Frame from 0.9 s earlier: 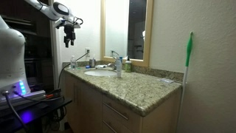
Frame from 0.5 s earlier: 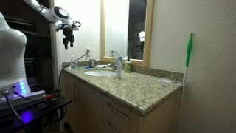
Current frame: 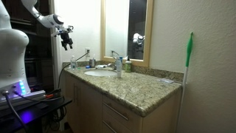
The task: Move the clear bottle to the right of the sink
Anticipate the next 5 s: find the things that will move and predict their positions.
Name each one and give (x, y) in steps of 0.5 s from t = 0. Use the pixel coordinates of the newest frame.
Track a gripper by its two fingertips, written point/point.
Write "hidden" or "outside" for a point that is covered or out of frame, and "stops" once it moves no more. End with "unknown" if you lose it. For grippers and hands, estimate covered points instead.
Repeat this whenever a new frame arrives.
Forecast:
clear plastic water bottle: (73, 63) (73, 63) (73, 63) (73, 63) (73, 63) (74, 63) (75, 63) (76, 61) (78, 56) (83, 45) (81, 45)
gripper: (72, 49)/(67, 50) (73, 50)/(69, 52) (71, 56)/(68, 56) (71, 59)/(68, 59) (73, 59)/(70, 60) (74, 59)/(71, 60) (76, 60)/(74, 61) (76, 60)/(74, 61) (79, 52)/(79, 53) (83, 41)/(85, 43) (80, 39)/(85, 41)

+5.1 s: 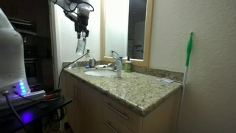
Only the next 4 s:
clear plastic water bottle: (81, 45) (99, 55) (112, 64) (113, 68) (117, 69) (112, 69) (113, 70) stops
gripper: (80, 39)/(85, 41) (96, 50)/(101, 51) (109, 58)/(114, 59) (109, 64)/(116, 64) (112, 67)/(119, 66) (108, 66)/(115, 67) (109, 66)/(116, 67) (108, 66)/(119, 67) (114, 51)/(124, 50)

